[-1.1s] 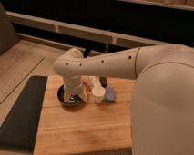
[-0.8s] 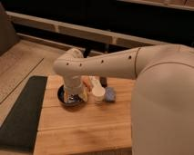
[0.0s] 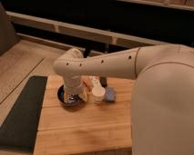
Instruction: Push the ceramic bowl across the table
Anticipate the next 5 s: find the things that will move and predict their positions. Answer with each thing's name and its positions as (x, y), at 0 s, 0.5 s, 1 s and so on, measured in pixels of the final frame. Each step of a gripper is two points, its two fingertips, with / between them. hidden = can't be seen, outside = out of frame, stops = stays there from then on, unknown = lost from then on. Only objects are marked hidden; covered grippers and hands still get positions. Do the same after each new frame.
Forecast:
robot's right gripper: (68, 101)/(87, 99) (68, 101)/(87, 99) (68, 101)/(87, 99) (69, 90)/(87, 84) (66, 83)/(82, 75) (69, 80)/(85, 73) (68, 87)/(84, 81) (73, 90)/(87, 84) (73, 89)/(87, 84) (74, 92)/(88, 86) (76, 95)/(89, 89)

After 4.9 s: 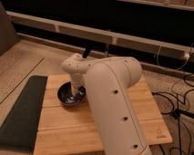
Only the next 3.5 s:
dark ceramic bowl: (72, 94) (72, 94) (61, 98) (52, 103) (46, 103) (44, 102) (36, 100) hidden
robot's right gripper: (75, 95)/(88, 89) (73, 97)/(86, 91) (62, 98)/(75, 92) (47, 99)/(59, 91) (42, 99)/(55, 91) (41, 98)/(53, 90) (32, 101)/(42, 91) (28, 102)/(35, 91)

